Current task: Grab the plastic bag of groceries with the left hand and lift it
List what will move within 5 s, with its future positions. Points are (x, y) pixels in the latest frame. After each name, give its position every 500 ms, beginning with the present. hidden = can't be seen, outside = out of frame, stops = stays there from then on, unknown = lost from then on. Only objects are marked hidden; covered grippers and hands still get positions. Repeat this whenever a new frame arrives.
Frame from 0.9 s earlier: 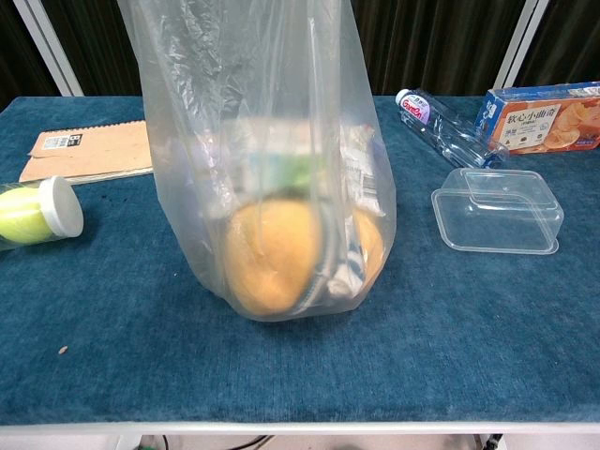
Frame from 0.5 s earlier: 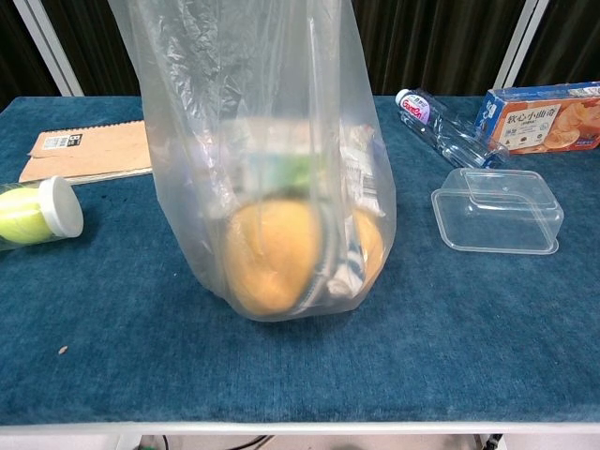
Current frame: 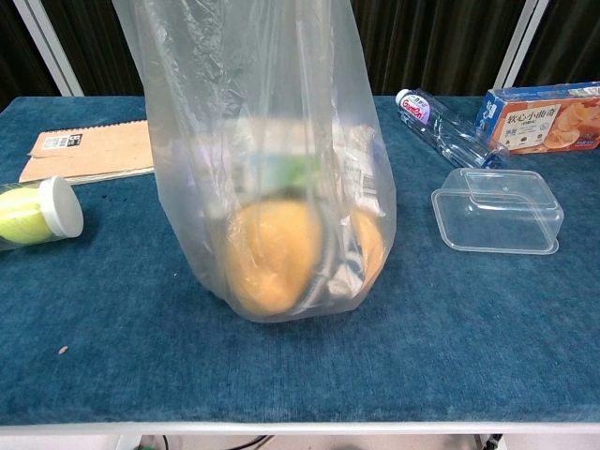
clear plastic bag of groceries: (267, 155) (267, 155) (268, 154) (271, 152) (275, 149) (275, 144) (275, 140) (269, 137) (255, 136) (233, 137) (219, 110)

